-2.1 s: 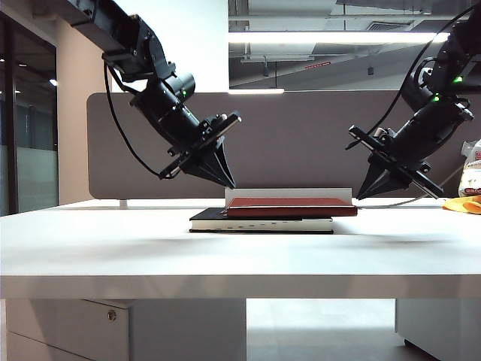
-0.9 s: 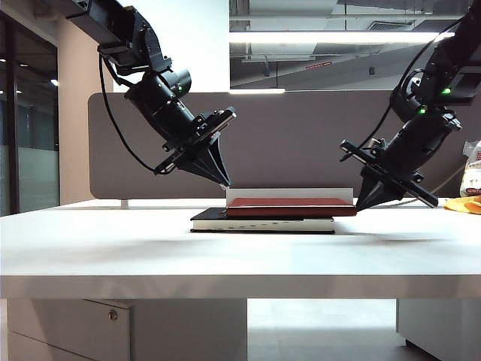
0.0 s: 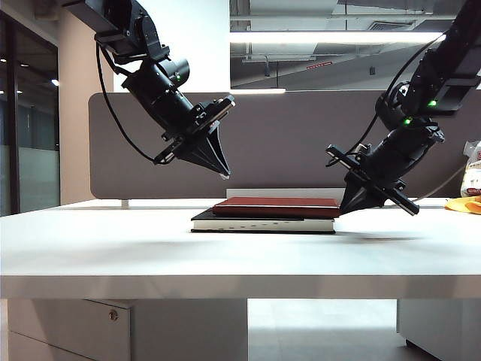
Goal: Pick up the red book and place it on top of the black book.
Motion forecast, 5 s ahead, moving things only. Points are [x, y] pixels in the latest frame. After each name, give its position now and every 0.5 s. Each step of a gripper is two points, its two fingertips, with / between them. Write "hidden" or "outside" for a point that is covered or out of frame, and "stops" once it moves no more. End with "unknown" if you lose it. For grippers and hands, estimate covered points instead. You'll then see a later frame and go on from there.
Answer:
red book: [276, 208] [275, 208] [273, 208] [265, 208] stops
robot's left gripper: [228, 174]/[228, 174] [228, 172]/[229, 172] [228, 172]/[229, 171] [228, 172]/[229, 171] [226, 171]/[226, 171] [194, 153]/[195, 152] [181, 129]/[181, 129] [170, 75]/[170, 75] [160, 45]/[160, 44] outside outside
robot's right gripper: [338, 214]/[338, 214] [338, 211]/[338, 212] [334, 210]/[335, 211] [323, 208]/[323, 209] [339, 208]/[340, 208] [366, 187]/[367, 188] [379, 160]/[379, 160] [386, 121]/[387, 122] [392, 95]/[393, 96] [407, 35]/[408, 35] outside

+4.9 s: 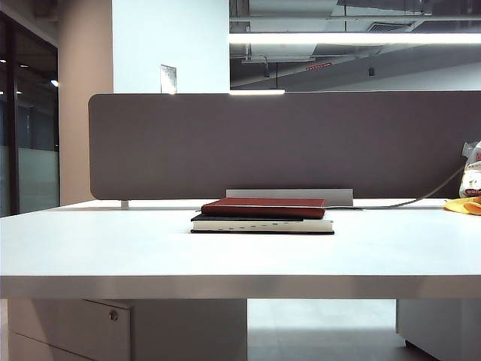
robot's left gripper: outside outside outside outside outside outside/[0, 10] outside outside outside outside outside

